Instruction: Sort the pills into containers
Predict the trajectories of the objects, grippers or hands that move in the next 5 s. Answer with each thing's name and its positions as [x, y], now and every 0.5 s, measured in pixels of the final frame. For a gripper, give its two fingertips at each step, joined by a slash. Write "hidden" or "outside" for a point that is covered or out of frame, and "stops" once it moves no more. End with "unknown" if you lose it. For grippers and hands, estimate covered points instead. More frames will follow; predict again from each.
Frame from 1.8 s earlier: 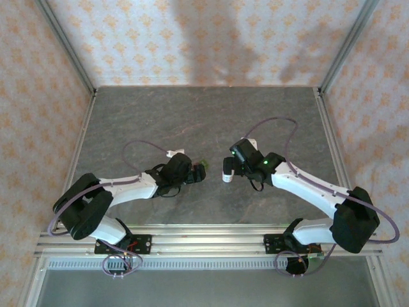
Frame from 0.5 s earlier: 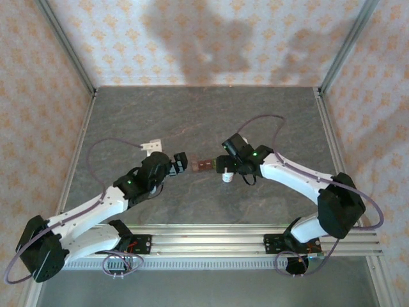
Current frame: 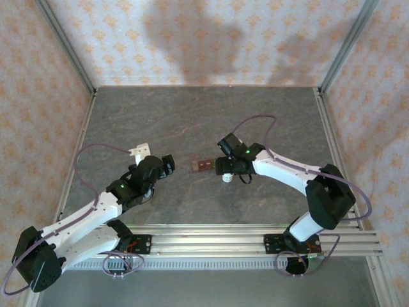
white pill bottle: [228, 177] [228, 177] [228, 177] [225, 169] [217, 146] [219, 141] [217, 144] [215, 150] [209, 152] stops
robot's left gripper: [144, 163]/[167, 157] [144, 168]/[167, 163] [144, 166]/[167, 162] [151, 159]/[174, 160] [166, 145]/[188, 152] [184, 142]/[204, 152] [196, 141]/[213, 155] [200, 144]/[215, 159] [203, 144]/[215, 156] [204, 147]/[213, 157] [204, 148]/[212, 156]
robot's right gripper: [221, 168]/[240, 167] [222, 171]/[238, 169] [224, 172]/[235, 171] [223, 166]/[232, 166] [214, 135]/[223, 136] [217, 136]/[225, 137] [214, 139]/[221, 139] [212, 145]/[220, 146] [205, 149]/[212, 150] [204, 148]/[211, 149] [202, 149]/[209, 150]

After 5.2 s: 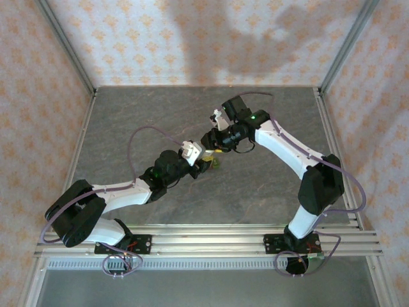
white pill bottle: [207, 152] [207, 152] [206, 148] [207, 147] [207, 148] [208, 148] [207, 148] [206, 147] [203, 142] stops
white bottle cap: hidden [211, 146] [208, 141] [210, 140] hidden hidden hidden [208, 139] [205, 134] hidden hidden
robot's left gripper: [204, 148]/[212, 156] [205, 149]/[212, 156] [203, 147]/[210, 153] [204, 146]/[211, 153] [206, 146]/[213, 152] [206, 147]/[213, 153] [206, 147]/[213, 152] [207, 144]/[213, 149] [201, 142]/[208, 147] stops
robot's right gripper: [202, 149]/[209, 150] [200, 147]/[210, 149] [213, 128]/[227, 134] [216, 127]/[230, 133] [207, 130]/[220, 136] [206, 134]/[217, 138] [207, 137]/[213, 139] [204, 137]/[212, 136] [214, 125]/[227, 129] [206, 131]/[219, 137] [202, 132]/[214, 137]

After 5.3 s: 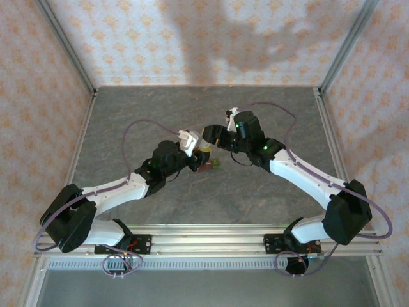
robot's right gripper: [203, 133]/[212, 136] [207, 137]/[213, 136] [211, 133]/[223, 136] [208, 129]/[222, 136] [204, 132]/[212, 136] [206, 135]/[212, 135] [213, 130]/[225, 133] [212, 127]/[224, 135] [206, 129]/[219, 136] [204, 130]/[216, 136] [205, 133]/[211, 136]

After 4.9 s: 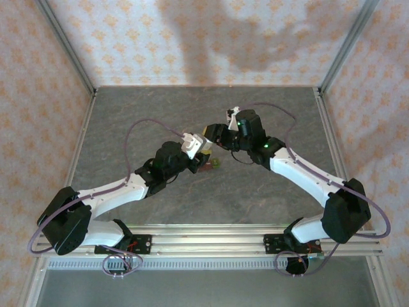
robot's left gripper: [201, 143]/[209, 150] [207, 148]/[213, 154] [205, 145]/[212, 152] [203, 144]/[211, 151] [204, 144]/[211, 150] [204, 144]/[211, 150] [209, 148]/[215, 155] [201, 142]/[208, 148] [198, 141]/[206, 147] [199, 141]/[207, 148] [202, 144]/[209, 151]
robot's right gripper: [205, 133]/[211, 136] [209, 136]/[214, 136] [217, 127]/[228, 131] [219, 126]/[231, 134] [206, 130]/[219, 137] [206, 133]/[213, 136] [208, 137]/[214, 137] [213, 128]/[224, 134] [208, 125]/[220, 134] [202, 130]/[211, 135] [204, 133]/[211, 134]

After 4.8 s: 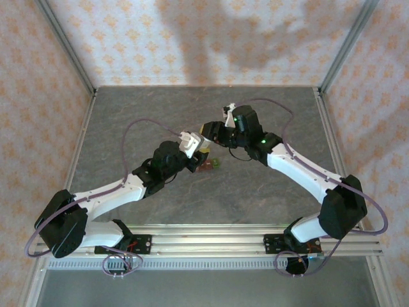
white pill bottle: [205, 144] [207, 146] [208, 144] [208, 139] [211, 137] [211, 137] [210, 136] [205, 131] [207, 134] [209, 137] [210, 138]
white bottle cap: [208, 138] [210, 140] [211, 137] [211, 132] [214, 130] hidden hidden [208, 124] [210, 127] [212, 131] [213, 131]
robot's left gripper: [199, 142]/[207, 148] [204, 146]/[211, 153] [202, 143]/[209, 149] [203, 138]/[210, 145] [206, 134]/[213, 140] [207, 134]/[215, 140] [210, 138]/[217, 143] [202, 133]/[210, 138] [203, 136]/[211, 142] stops
robot's right gripper: [202, 131]/[208, 134] [206, 134]/[216, 135] [214, 130]/[227, 133] [220, 116]/[233, 124] [211, 118]/[223, 127] [210, 125]/[217, 129] [212, 129]/[217, 130] [215, 119]/[226, 125] [211, 121]/[223, 130] [207, 123]/[217, 130] [209, 125]/[215, 129]

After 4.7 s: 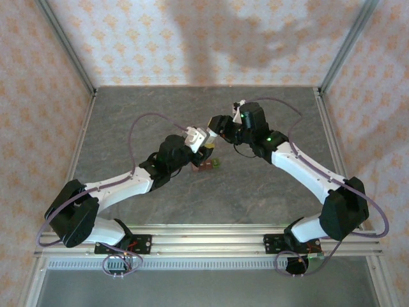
white pill bottle: [210, 138] [210, 138] [210, 139] [211, 141] [210, 139] [209, 139] [209, 139] [208, 140] [204, 143] [200, 146] [195, 150]
robot's left gripper: [205, 137]/[212, 144] [204, 137]/[212, 143] [205, 137]/[212, 144] [208, 140]/[215, 147] [209, 142]/[215, 148] [204, 138]/[212, 144] [205, 139]/[212, 145] [205, 139]/[213, 146] [208, 145]/[214, 152] [198, 148]/[205, 154] [191, 151]/[199, 155]
robot's right gripper: [209, 124]/[215, 129] [208, 125]/[216, 130] [208, 127]/[214, 130] [211, 130]/[216, 130] [212, 128]/[222, 130] [210, 126]/[222, 132] [207, 129]/[217, 134] [209, 130]/[215, 132] [213, 131]/[218, 130] [231, 138]/[238, 139] [249, 152]/[255, 154]

